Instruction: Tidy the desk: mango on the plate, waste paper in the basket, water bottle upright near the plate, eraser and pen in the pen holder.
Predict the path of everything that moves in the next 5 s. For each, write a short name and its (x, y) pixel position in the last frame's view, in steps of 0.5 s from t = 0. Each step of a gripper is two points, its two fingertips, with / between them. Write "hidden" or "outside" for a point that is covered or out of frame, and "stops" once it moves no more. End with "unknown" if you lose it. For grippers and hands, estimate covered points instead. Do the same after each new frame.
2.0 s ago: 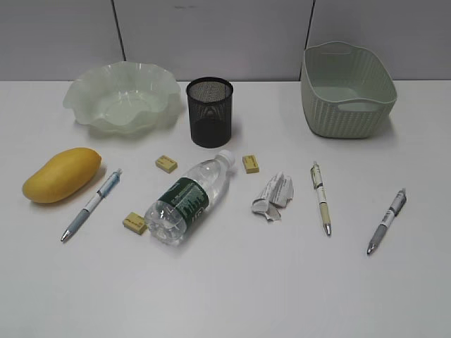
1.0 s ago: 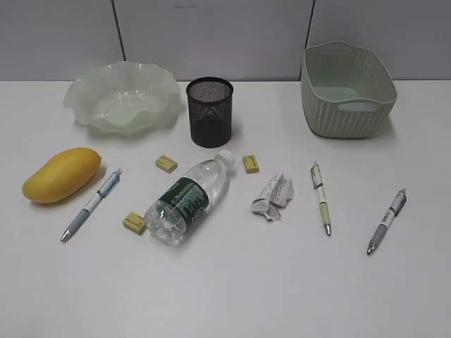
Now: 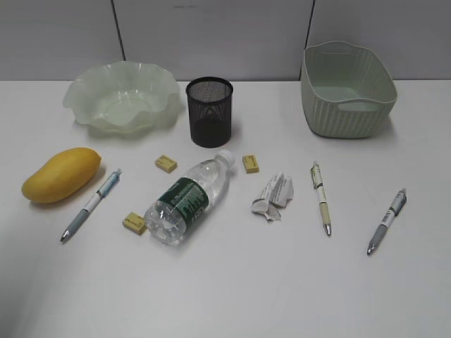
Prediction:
yellow mango: (62, 175) (62, 175) (62, 175) (62, 175) (61, 174) (61, 172) (63, 173) (72, 125) (85, 53) (114, 76) (125, 91)
robot's left gripper: outside outside/(4, 165) (16, 151)/(52, 165) (29, 167)/(59, 185) (39, 172)/(68, 189) (46, 170)/(73, 184) (50, 175)/(77, 186) (37, 125)/(67, 136) (70, 60)/(101, 64) (106, 90)/(132, 89) (107, 94)/(135, 93)

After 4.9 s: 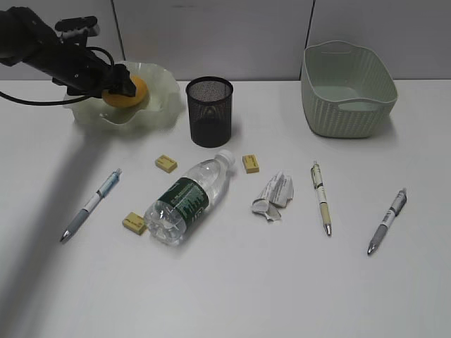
robot's left gripper: (107, 93)/(135, 92) (107, 83)/(135, 82) (61, 76)/(92, 75) (3, 88)/(41, 88) outside outside outside stops
robot's right gripper: outside outside outside outside outside outside outside outside outside outside (448, 196)/outside

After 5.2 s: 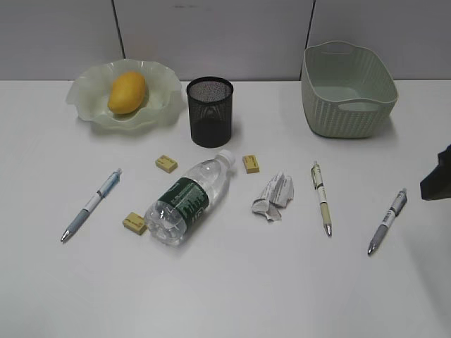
crumpled white paper: (273, 196) (273, 196) (273, 196) (273, 196) (280, 203) (283, 169) (296, 116) (343, 57) (364, 55) (342, 103) hidden
robot's right gripper: (434, 192)/outside (323, 160)/(367, 165) (263, 166)/(303, 173) (259, 189)/(297, 196) (267, 195)/(285, 198) (270, 176)/(273, 176) (277, 104)/(280, 104) (343, 43)/(347, 42) (357, 36)/(361, 36) (327, 71)/(361, 71) (332, 66)/(365, 66)

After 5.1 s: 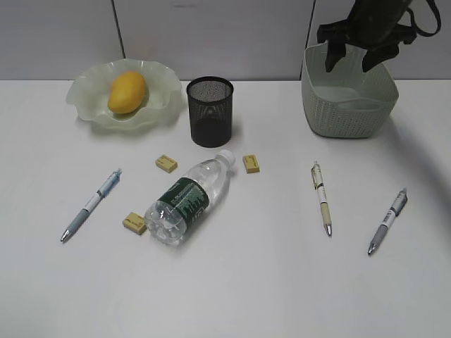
robot's left gripper: outside outside outside outside outside outside outside outside outside outside outside/(13, 94)
robot's right gripper: (332, 66)/(365, 66) (351, 33)/(389, 33) (372, 21)/(418, 19) (442, 90)/outside outside outside outside stops

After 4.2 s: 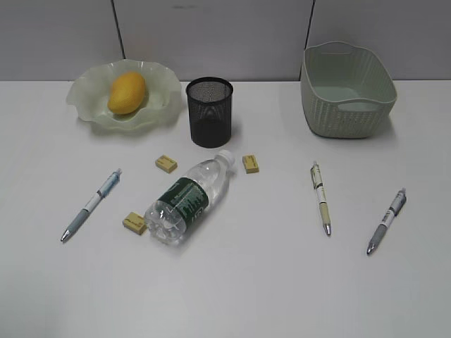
clear water bottle with green label: (189, 199) (189, 199) (189, 199) (189, 199) (189, 199) (189, 199) (189, 199) (186, 197) (188, 134) (113, 44) (19, 76)
robot's left gripper: outside outside (57, 87)/(91, 91) (164, 111)/(193, 119) (187, 135)/(219, 150) (185, 162)/(216, 178) (184, 185)/(214, 201) (185, 190)/(212, 203) (187, 130)/(217, 142) (111, 22)/(148, 31) (12, 60)/(53, 67)

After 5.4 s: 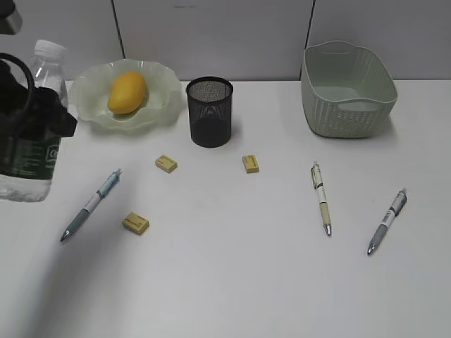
clear water bottle with green label: (35, 124) (41, 112) (47, 101) (53, 108) (57, 116) (60, 119) stops
robot's left gripper: (29, 118)/(67, 125) (36, 79)/(70, 82) (47, 77)/(78, 77) (48, 101)/(77, 99) (49, 110)/(78, 108) (47, 116)/(82, 114) (49, 146)/(85, 147) (16, 155)/(57, 158) outside outside outside

